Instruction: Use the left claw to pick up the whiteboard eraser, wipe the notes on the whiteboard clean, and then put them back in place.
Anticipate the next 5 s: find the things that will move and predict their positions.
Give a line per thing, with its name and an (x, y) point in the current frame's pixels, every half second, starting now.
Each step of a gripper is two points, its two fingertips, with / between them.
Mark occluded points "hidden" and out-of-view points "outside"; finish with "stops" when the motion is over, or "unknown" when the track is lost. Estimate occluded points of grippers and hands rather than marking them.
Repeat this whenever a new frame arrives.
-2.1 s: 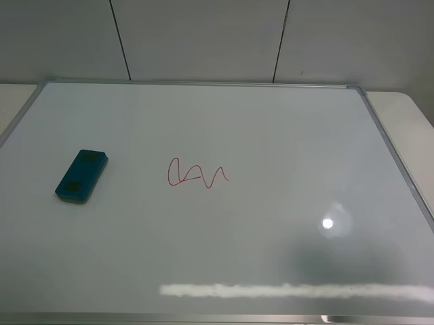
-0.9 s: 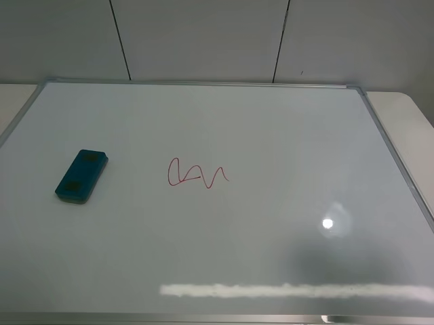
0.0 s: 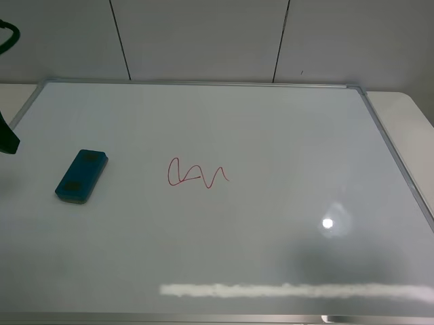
blue whiteboard eraser: (81, 176) (81, 176) (81, 176) (81, 176) (81, 176) (81, 176) (81, 179) (79, 176) (85, 161) (105, 152) (136, 154)
black robot gripper: (0, 150)/(14, 153) (0, 158)/(61, 163) (22, 158)/(81, 161) (41, 162)/(97, 167) (53, 166)/(106, 173) (59, 170)/(109, 179) (67, 175)/(100, 181) (66, 175)/(96, 179) (70, 160)/(102, 164) (89, 152)/(123, 154) (122, 151)/(153, 157)

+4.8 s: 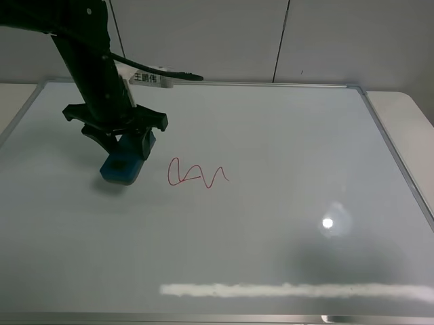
blue whiteboard eraser: (128, 156) (154, 149) (161, 155) (161, 167) (173, 180) (200, 210) (175, 187) (147, 162) (160, 157) (192, 170) (204, 178)
black robot gripper: (113, 154)/(145, 160) (141, 144)/(169, 152) (149, 150)/(175, 160) (150, 161)/(174, 170) (162, 172)/(186, 184) (189, 201)/(213, 216) (163, 181)/(188, 192) (136, 158)/(161, 165) (148, 153)/(174, 160) (181, 164)/(206, 175) (193, 172)/(217, 185)

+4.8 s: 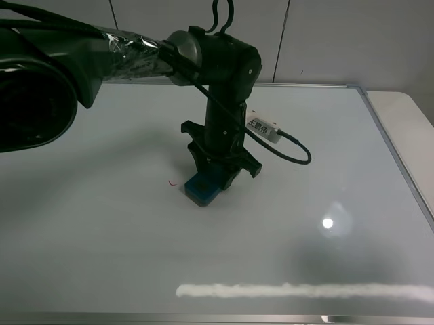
blue whiteboard eraser: (212, 182) (195, 173) (177, 163) (163, 166) (150, 172) (108, 161) (49, 138) (56, 153) (63, 164) (70, 172) (71, 173)
black robot gripper: (201, 176)/(225, 190) (183, 168)/(207, 180) (164, 160)/(189, 170) (150, 163)/(176, 172) (136, 169)/(165, 178) (94, 159)/(126, 166) (33, 139)/(68, 143) (40, 155)/(74, 158) (43, 165)/(81, 168) (42, 170)/(89, 172) (36, 158)/(87, 159)

